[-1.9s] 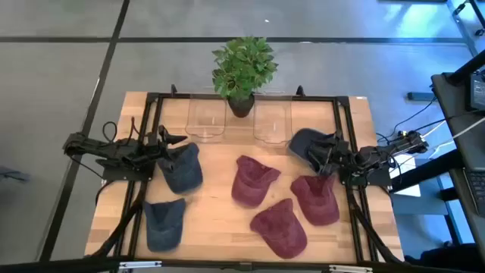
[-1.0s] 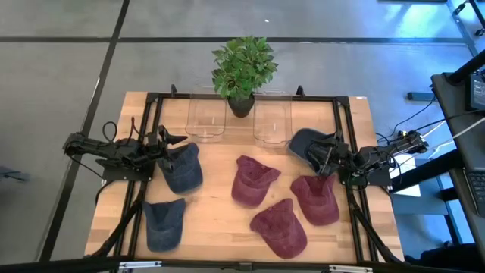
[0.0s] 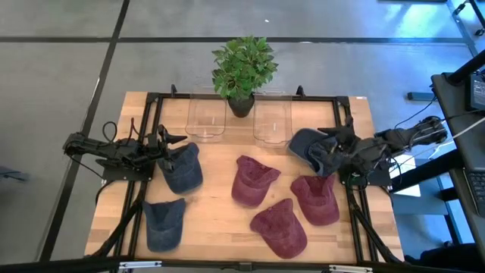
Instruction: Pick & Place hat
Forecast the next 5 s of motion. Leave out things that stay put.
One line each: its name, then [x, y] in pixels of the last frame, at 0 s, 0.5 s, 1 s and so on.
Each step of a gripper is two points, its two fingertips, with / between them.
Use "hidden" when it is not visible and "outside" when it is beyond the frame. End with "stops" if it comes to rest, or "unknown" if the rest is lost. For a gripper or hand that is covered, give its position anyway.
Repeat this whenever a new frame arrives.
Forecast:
navy blue cap: [315, 152] [315, 152] [315, 152] [315, 152] [315, 152] [316, 152] [316, 149] [315, 142] [308, 123] [283, 123] [265, 135]
robot's left gripper: [188, 138]/[189, 146] [187, 138]/[189, 146] [187, 137]/[189, 145] [187, 137]/[189, 145] [188, 138]/[189, 146] [187, 136]/[189, 143] [187, 136]/[189, 143] [187, 138]/[188, 147] [202, 133]/[203, 143] [241, 136]/[242, 148] [254, 150]/[254, 160]
robot's right gripper: [313, 137]/[317, 129] [333, 154]/[339, 150] [333, 161]/[340, 156] [329, 163]/[337, 152] [326, 162]/[331, 152] [334, 164]/[337, 158] [336, 162]/[336, 161] [331, 150]/[332, 150] [321, 123]/[322, 122] [292, 126]/[292, 126] [270, 137]/[270, 136]

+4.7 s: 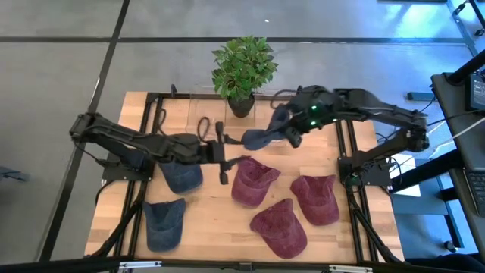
navy blue cap: [270, 130] [261, 138] [252, 146] [252, 147] [253, 147] [242, 167] [234, 181] [234, 182] [237, 177] [251, 150] [270, 111]
robot's left gripper: [250, 145]/[251, 156] [253, 149]/[254, 159] [249, 146]/[250, 156] [249, 148]/[250, 157] [250, 154]/[250, 154] [245, 158]/[245, 158] [239, 178]/[239, 178] [238, 177]/[238, 177] [238, 170]/[238, 171] [227, 144]/[226, 154] [214, 132]/[216, 142]
robot's right gripper: [279, 130]/[279, 130] [265, 139]/[265, 139] [264, 144]/[264, 143] [264, 144]/[264, 143] [264, 147]/[264, 145] [263, 142]/[260, 127] [254, 167]/[248, 156] [250, 175]/[243, 165] [246, 167]/[245, 165] [265, 144]/[265, 142] [280, 103]/[280, 101]

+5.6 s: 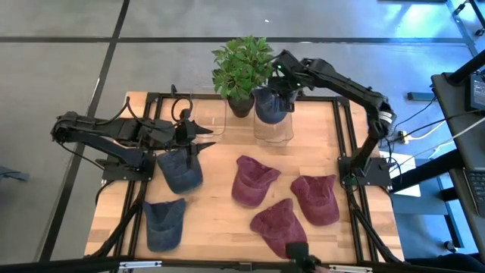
navy blue cap: [181, 168] [181, 168] [181, 168] [181, 168] [181, 168] [181, 167] [182, 165] [184, 169] [192, 149] [211, 129] [246, 137]
robot's left gripper: [213, 133]/[215, 142] [213, 133]/[215, 143] [199, 132]/[204, 142] [175, 143]/[183, 150] [173, 150]/[181, 155] [174, 154]/[181, 158] [177, 154]/[178, 155] [181, 155]/[181, 155] [193, 134]/[194, 134] [207, 116]/[207, 116] [244, 121]/[244, 121]
robot's right gripper: [277, 93]/[277, 92] [278, 94]/[279, 89] [283, 88]/[285, 77] [281, 96]/[283, 85] [279, 101]/[281, 90] [279, 101]/[281, 90] [280, 104]/[281, 93] [277, 110]/[279, 99] [278, 111]/[279, 100] [274, 111]/[276, 100] [260, 119]/[259, 106]

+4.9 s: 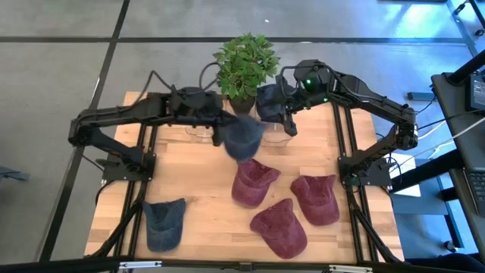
navy blue cap: [243, 136] [259, 137] [257, 131] [257, 134] [262, 130] [274, 121] [277, 111] [274, 99] stops
robot's left gripper: [238, 120]/[238, 120] [252, 120]/[252, 120] [251, 117]/[251, 117] [251, 118]/[251, 119] [247, 117]/[249, 124] [226, 129]/[227, 140] [223, 132]/[224, 143] [222, 131]/[224, 141] [230, 132]/[233, 142] [245, 140]/[248, 148] [262, 150]/[263, 157]
robot's right gripper: [261, 120]/[259, 107] [259, 119]/[259, 108] [255, 129]/[255, 118] [254, 122]/[254, 121] [262, 118]/[262, 117] [285, 98]/[285, 97] [278, 101]/[278, 100] [277, 100]/[277, 99] [280, 101]/[281, 98] [281, 91]/[286, 81] [283, 97]/[288, 86]

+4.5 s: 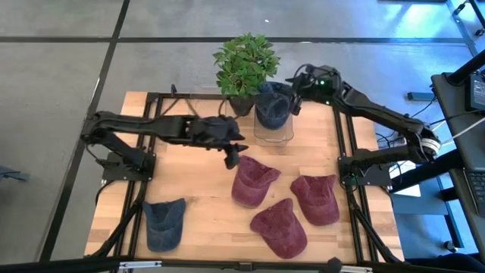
maroon cap: [253, 181] [253, 181] [253, 181] [253, 181] [249, 181] [236, 152] [217, 121] [208, 106] [209, 100] [208, 95] [208, 95]
robot's left gripper: [245, 140]/[248, 148] [262, 150]/[263, 157] [259, 161]/[259, 168] [257, 164]/[257, 169] [254, 167]/[254, 167] [242, 149]/[242, 149] [215, 100]/[215, 100] [211, 90]/[211, 90] [207, 80]/[207, 80] [213, 81]/[213, 81] [208, 75]/[209, 76]
robot's right gripper: [281, 91]/[286, 81] [283, 97]/[288, 86] [288, 101]/[293, 90] [288, 100]/[293, 89] [289, 99]/[294, 88] stops

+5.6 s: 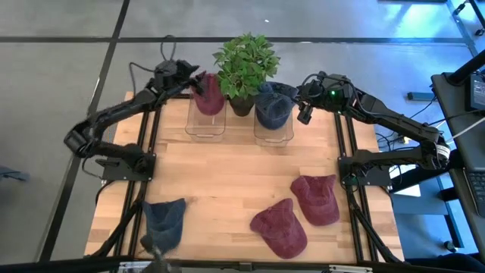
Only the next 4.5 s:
navy blue cap: [164, 224] [164, 224] [164, 224] [164, 224] [164, 224] [164, 224] [164, 224] [180, 223] [206, 197] [231, 166]
robot's left gripper: [200, 67]/[207, 72] [200, 142]/[201, 149] [172, 185]/[176, 193] [163, 201]/[167, 209] [161, 205]/[164, 212] [161, 203]/[164, 211] [163, 207]/[164, 209] [177, 208]/[177, 208] [203, 184]/[203, 184] [224, 155]/[224, 155]
robot's right gripper: [291, 99]/[297, 88] [291, 98]/[297, 88] [290, 100]/[296, 89] [289, 101]/[295, 90] [289, 101]/[295, 90] [289, 101]/[295, 90] [289, 101]/[295, 90] [284, 108]/[288, 98] [273, 128]/[272, 117] [261, 137]/[259, 126]

